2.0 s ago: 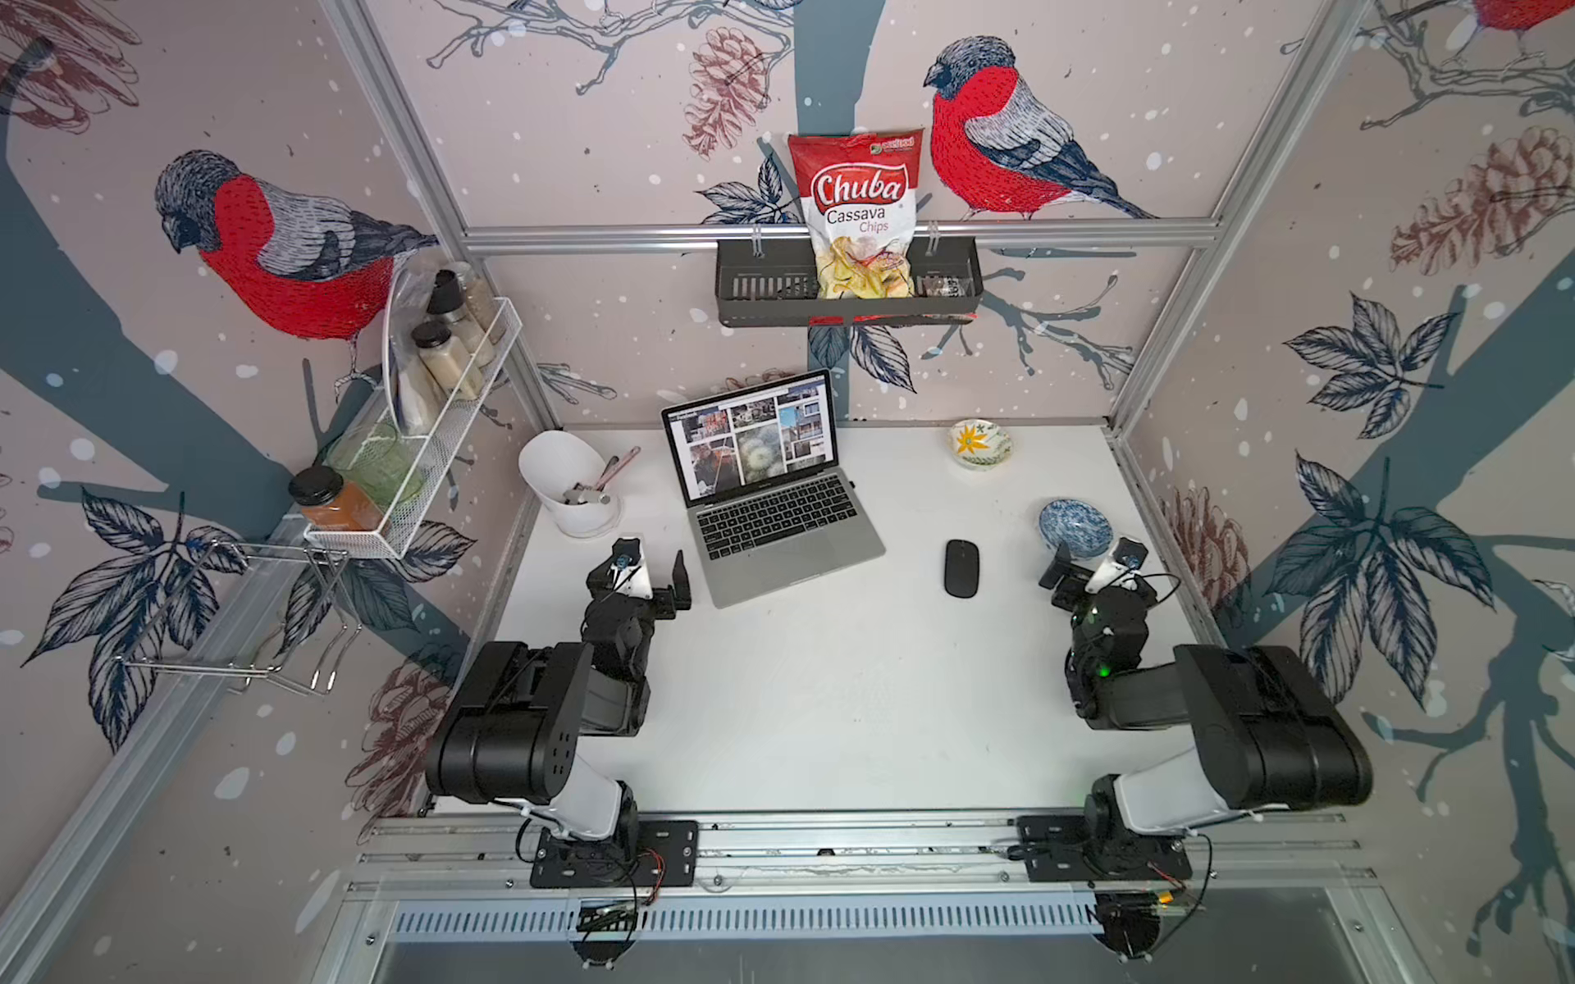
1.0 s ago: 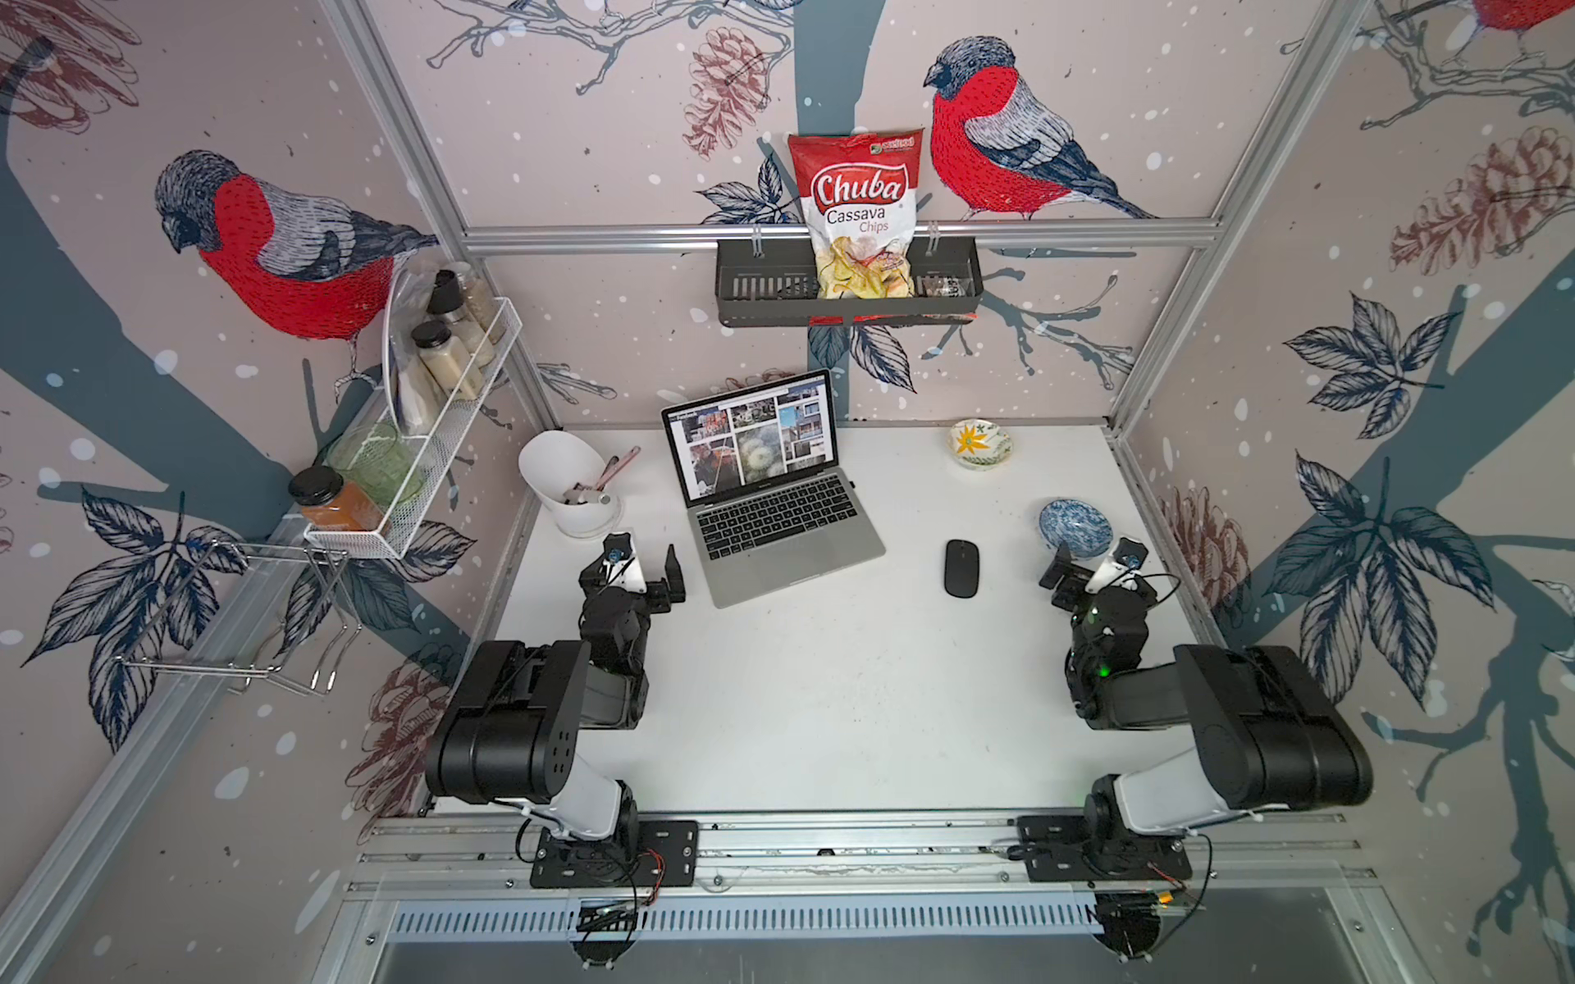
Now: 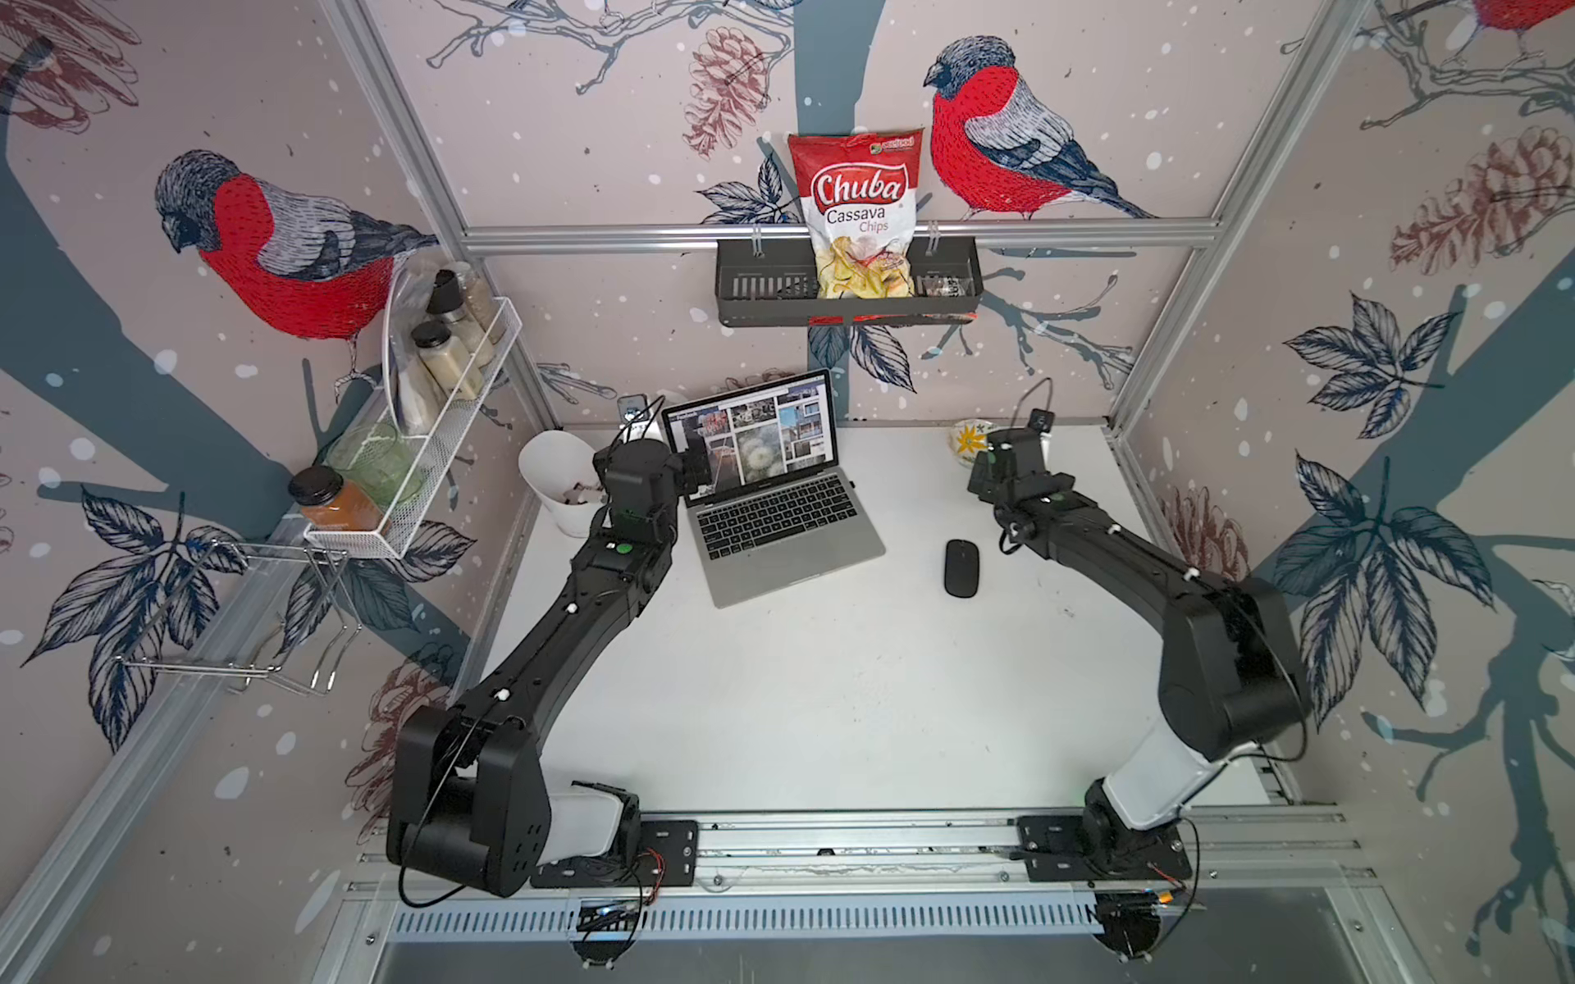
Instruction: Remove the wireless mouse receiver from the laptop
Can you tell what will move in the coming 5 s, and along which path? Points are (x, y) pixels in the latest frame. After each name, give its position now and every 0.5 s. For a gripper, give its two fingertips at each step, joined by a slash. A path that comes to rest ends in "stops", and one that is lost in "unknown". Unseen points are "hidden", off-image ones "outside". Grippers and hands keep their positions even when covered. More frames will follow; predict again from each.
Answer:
black wireless mouse: (962, 568) (962, 568) (962, 568) (962, 568) (959, 566) (942, 566) (892, 568) (841, 564) (826, 566) (822, 566) (809, 568)
robot's left gripper: (622, 442)/(687, 430) (632, 506)/(696, 489) (653, 552)/(714, 535) (660, 561)/(719, 547) (663, 565)/(723, 550) (672, 569)/(731, 554) (740, 559)/(793, 548) (792, 568)/(829, 554) (810, 569)/(834, 557) stops
robot's right gripper: (990, 465)/(1048, 481) (934, 540)/(993, 548) (940, 582)/(998, 590) (937, 575)/(990, 583) (938, 575)/(978, 580) (941, 569)/(964, 572) (880, 581)/(910, 573) (831, 585)/(858, 568) (819, 590)/(845, 571) (819, 593)/(844, 573) (802, 639)/(846, 588)

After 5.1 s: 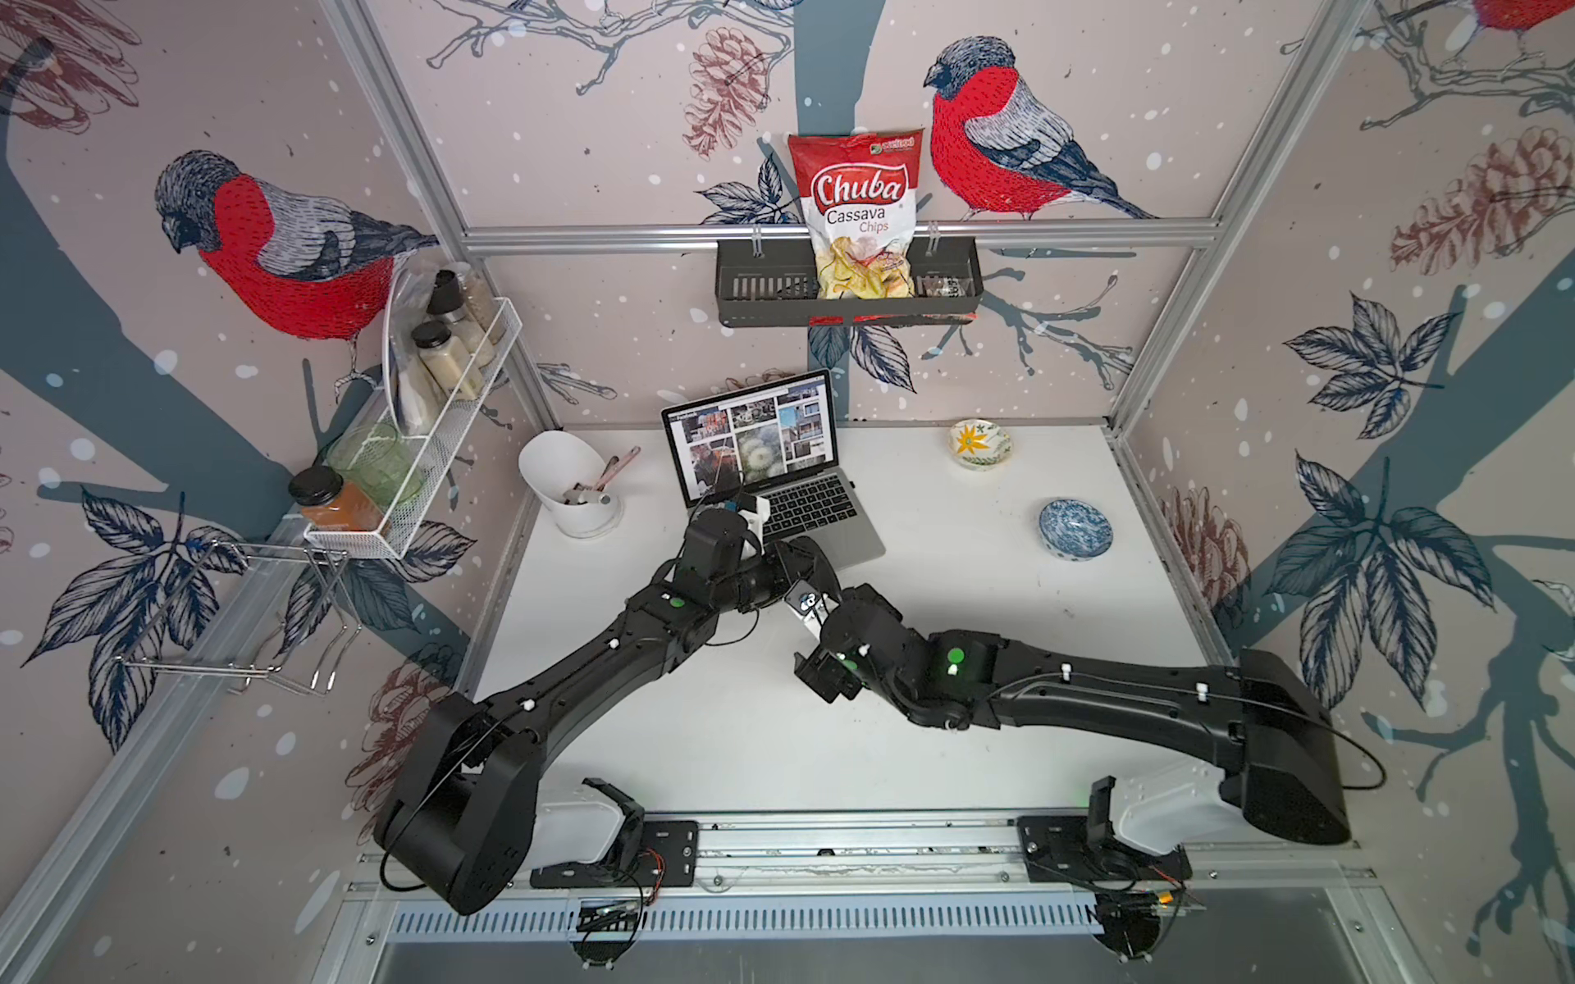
black wireless mouse: (807, 568) (807, 595) (812, 598) (812, 598) (817, 608) (824, 622) (844, 640) (851, 694) (847, 716) stops
robot's left gripper: (812, 565)/(822, 559) (810, 597)/(821, 590) (811, 596)/(822, 589) (814, 596)/(825, 588) (815, 597)/(825, 589) (749, 576)/(799, 554) (675, 555)/(732, 529) (674, 571)/(733, 548) (678, 579)/(738, 558) (681, 586)/(741, 567) (682, 595)/(741, 574)
robot's right gripper: (801, 650)/(844, 597) (808, 636)/(845, 597) (817, 625)/(836, 604) (822, 622)/(836, 607) (824, 622)/(836, 608) (828, 629)/(833, 624) (858, 647)/(865, 641) (869, 699)/(875, 698) (867, 721)/(872, 721) (863, 719)/(886, 720) (883, 692)/(921, 695)

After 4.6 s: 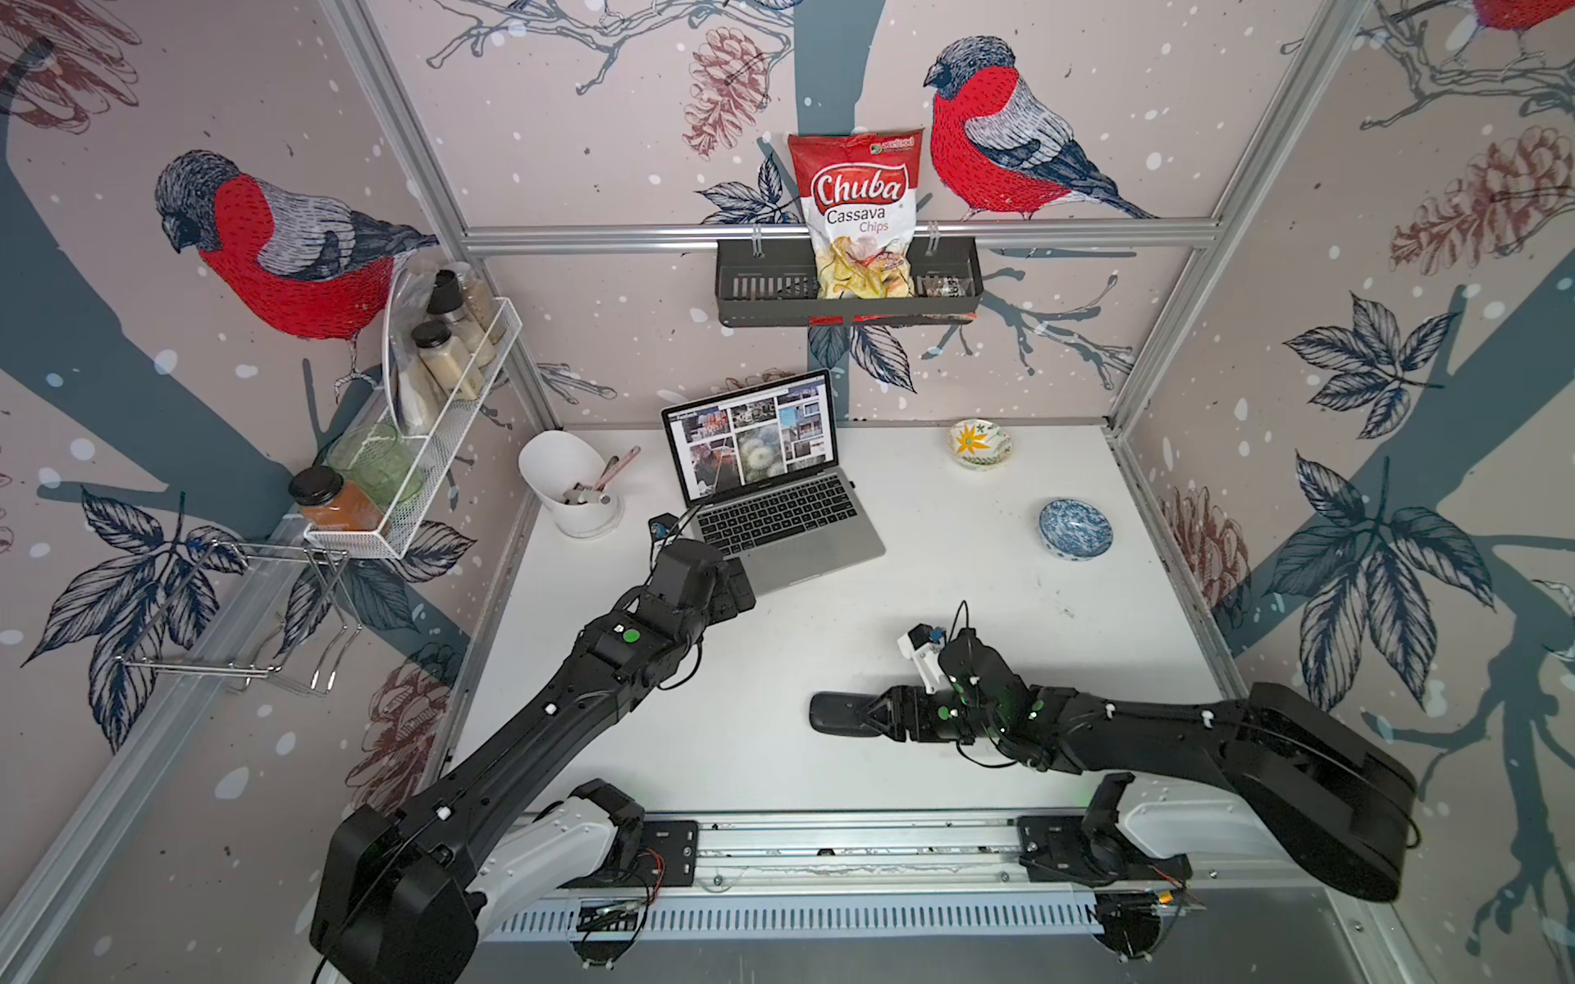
silver laptop: (770, 490) (770, 490) (770, 490) (770, 490) (770, 490) (774, 489) (780, 487) (784, 489) (802, 497) (821, 505) (825, 509)
robot's left gripper: (682, 588)/(741, 569) (674, 596)/(731, 572) (683, 583)/(725, 554) (694, 585)/(732, 556) (701, 583)/(736, 555) (710, 573)/(741, 550) (717, 571)/(751, 550) (707, 573)/(747, 554) (715, 575)/(756, 560) (740, 572)/(782, 560) (741, 579)/(784, 566)
robot's right gripper: (864, 715)/(892, 717) (893, 652)/(932, 656) (888, 509)/(916, 509) (863, 488)/(889, 487) (841, 504)/(863, 503) (838, 508)/(858, 506) (848, 520)/(869, 518) (846, 534)/(872, 530) (857, 549)/(885, 546) (883, 564)/(913, 561) (884, 565)/(915, 562)

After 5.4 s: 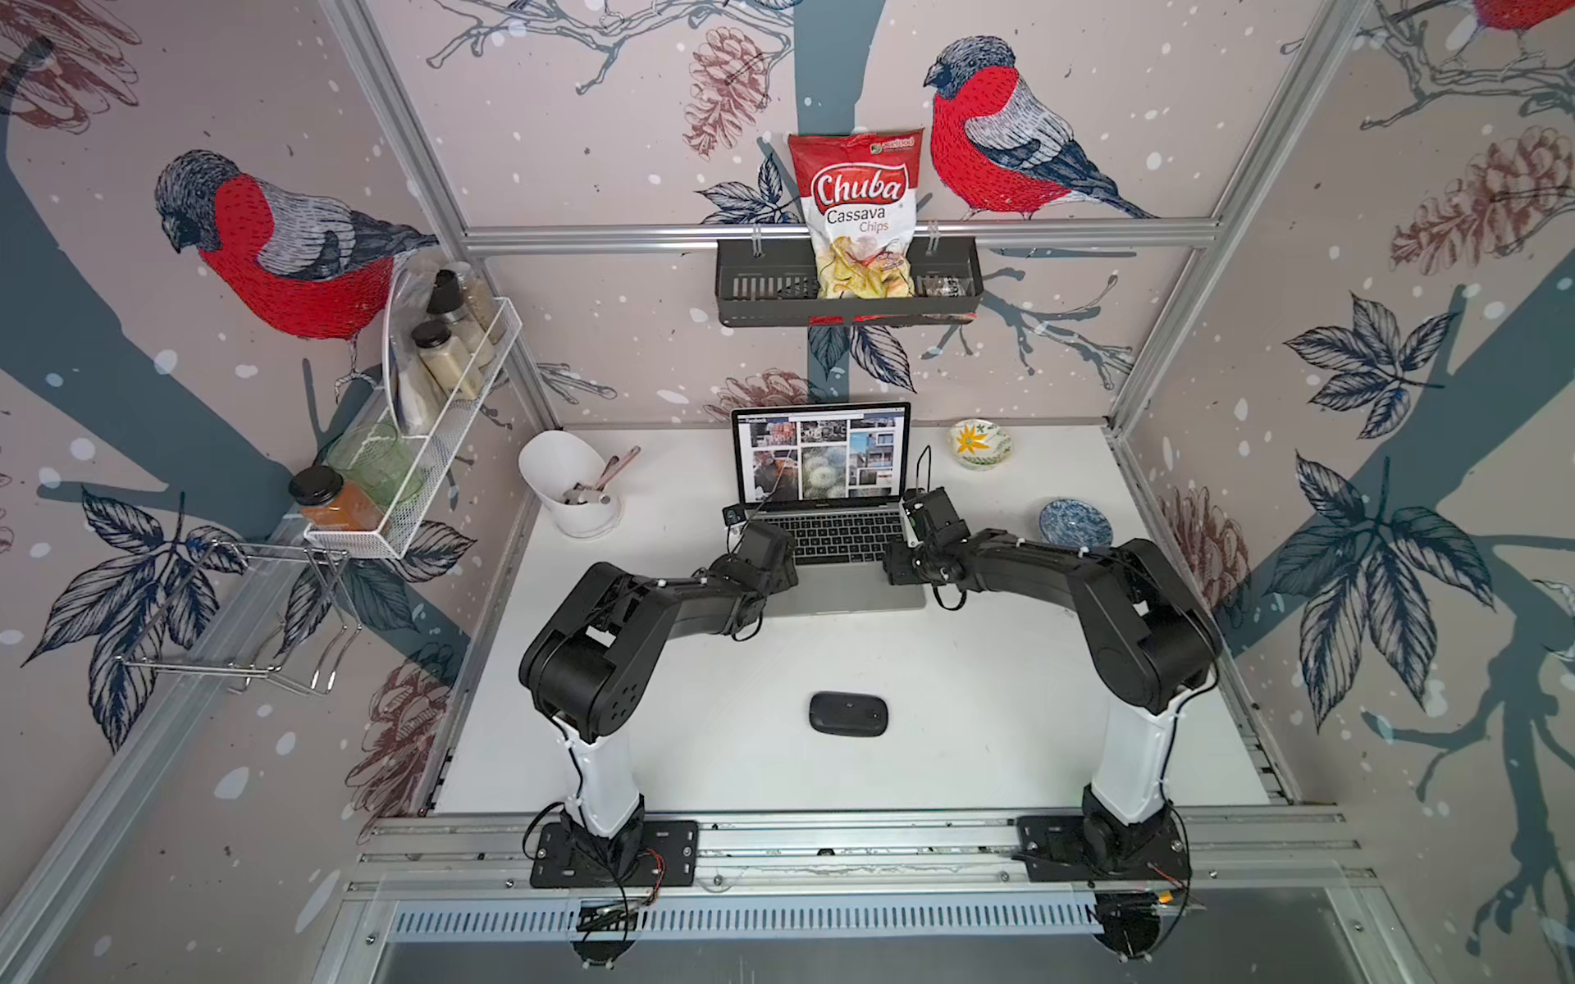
robot's left gripper: (740, 576)/(784, 563) (738, 579)/(787, 565) (718, 557)/(772, 540) (708, 575)/(762, 556) (698, 591)/(751, 566) (697, 602)/(747, 575) (700, 610)/(749, 582) (702, 618)/(751, 590) (700, 626)/(749, 599) (706, 608)/(754, 584) (707, 602)/(756, 584)
robot's right gripper: (883, 566)/(914, 563) (878, 569)/(918, 565) (894, 512)/(940, 505) (948, 526)/(964, 488) (935, 534)/(936, 506) (919, 536)/(917, 513) (913, 541)/(910, 523) stops

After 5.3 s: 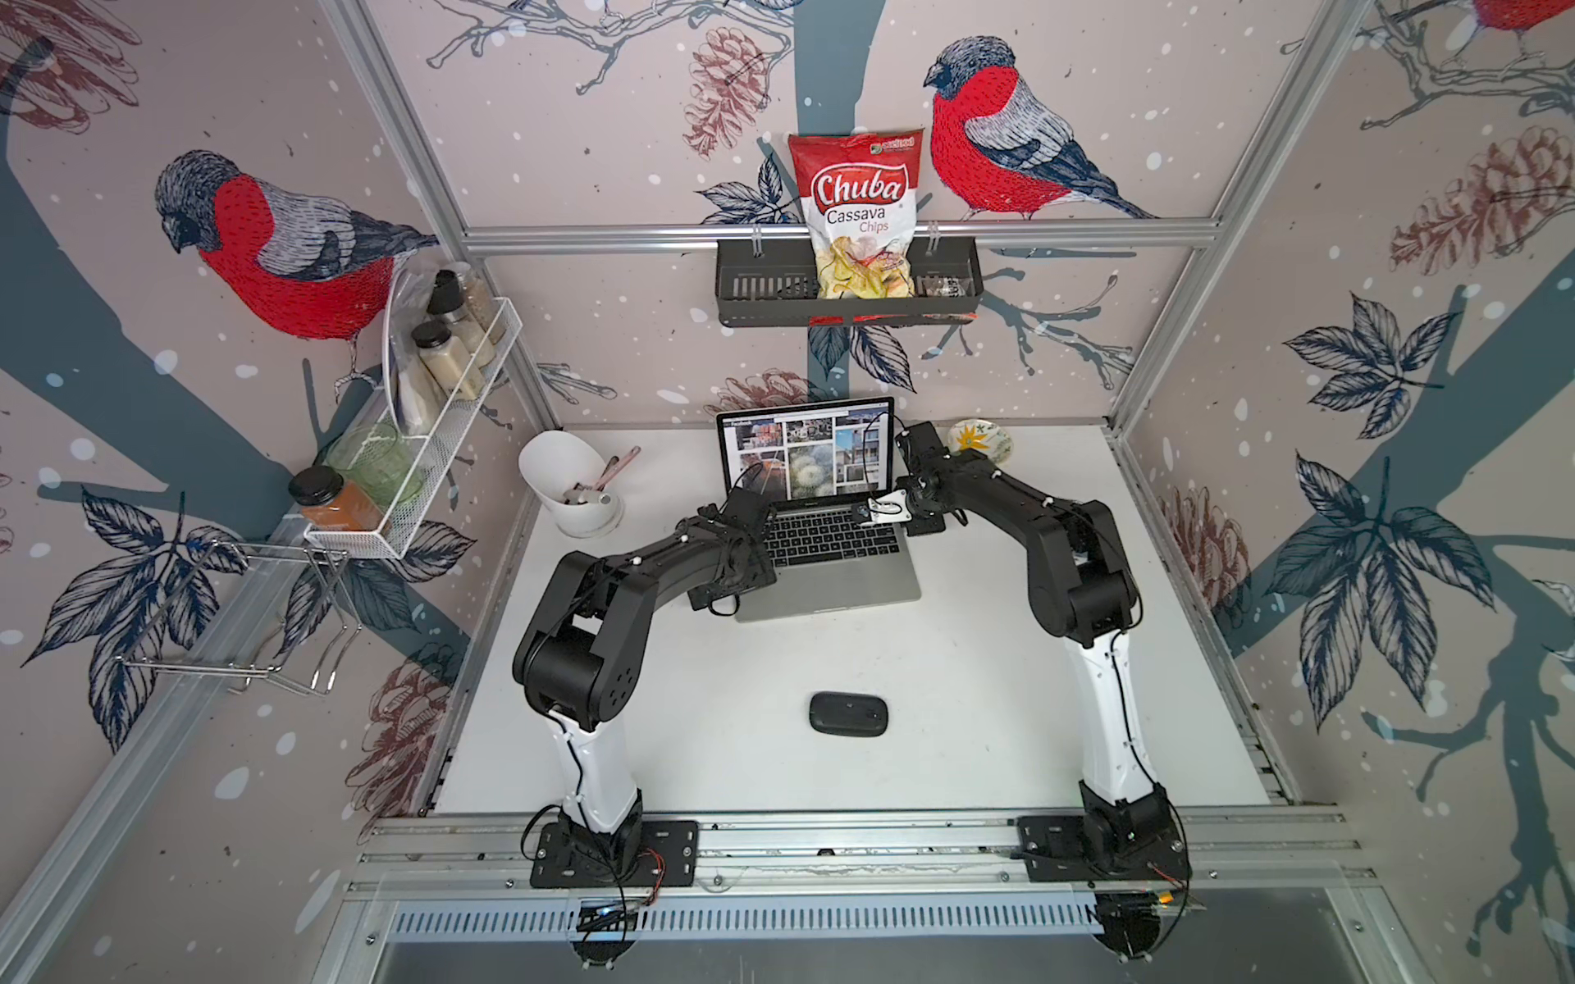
robot's left gripper: (706, 603)/(755, 586) (707, 604)/(756, 587) (703, 609)/(753, 593) (673, 594)/(732, 576) (658, 592)/(717, 569) stops
robot's right gripper: (909, 533)/(907, 525) (909, 526)/(908, 521) (939, 522)/(938, 516) (921, 551)/(920, 545) (890, 640)/(890, 632) (884, 699)/(884, 691) (882, 721)/(883, 713) stops

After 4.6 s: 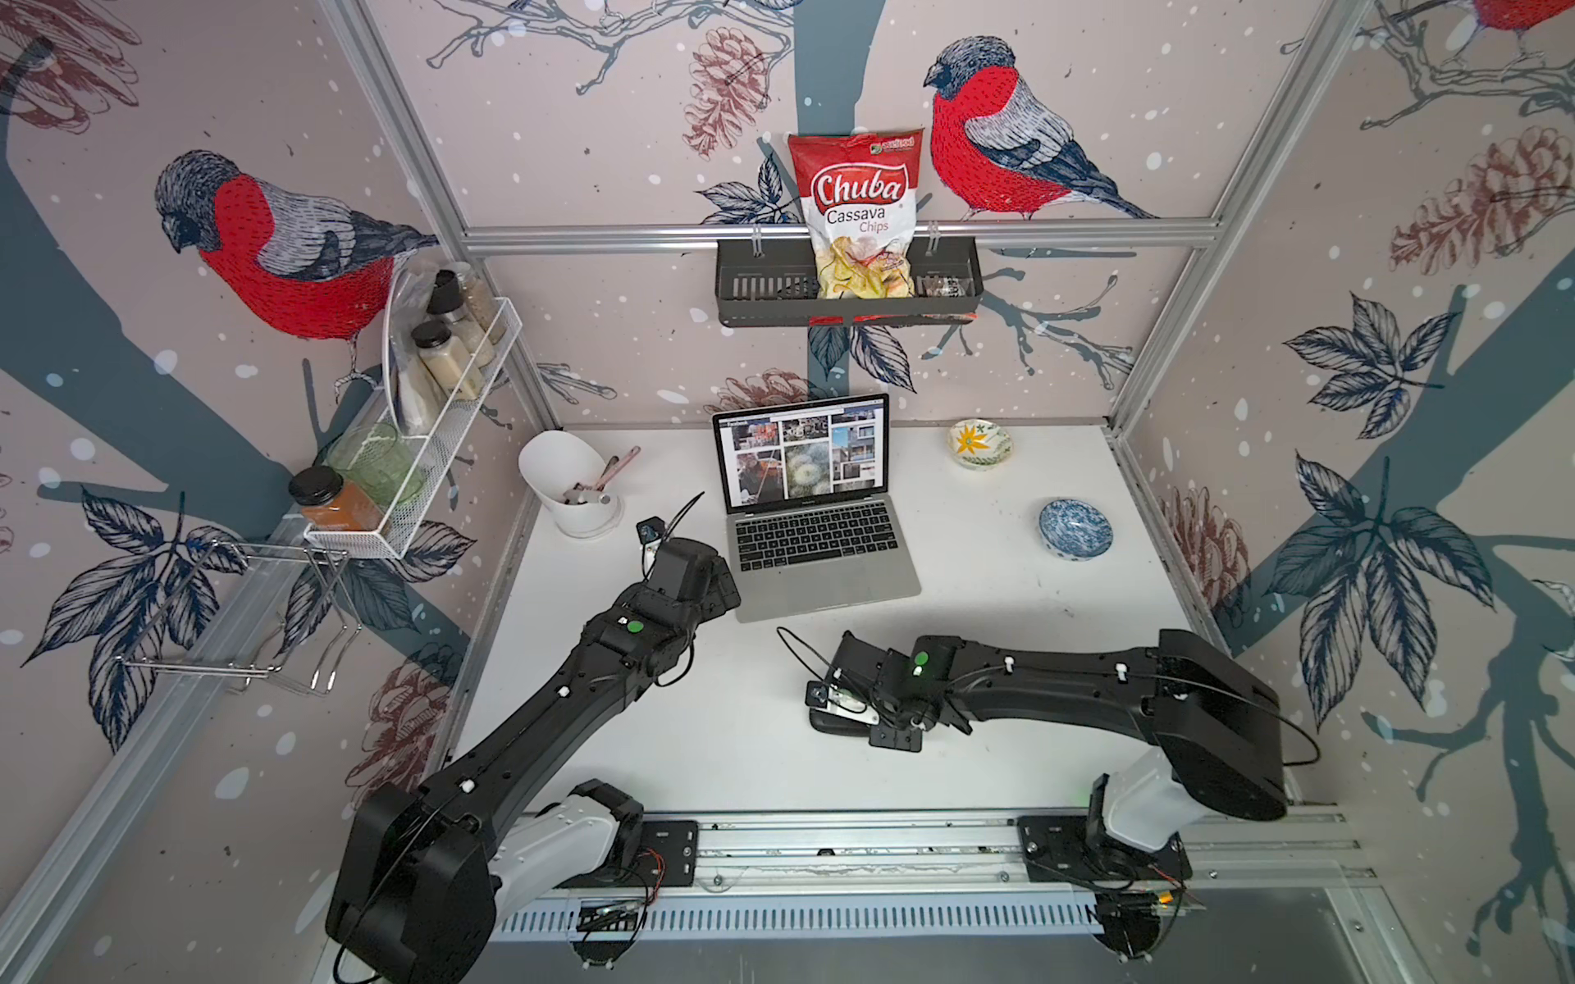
robot's left gripper: (663, 594)/(721, 572) (663, 593)/(721, 571) (661, 593)/(720, 571) (671, 589)/(729, 570) (762, 588)/(821, 598) (788, 675)/(846, 706) (797, 704)/(851, 745) (810, 700)/(861, 746) (815, 706)/(862, 754) (819, 716)/(856, 755) (824, 717)/(856, 752)
robot's right gripper: (884, 715)/(884, 707) (884, 715)/(884, 708) (887, 720)/(887, 707) (888, 695)/(890, 678) (927, 585)/(952, 565) (932, 561)/(964, 545) (930, 565)/(962, 549) stops

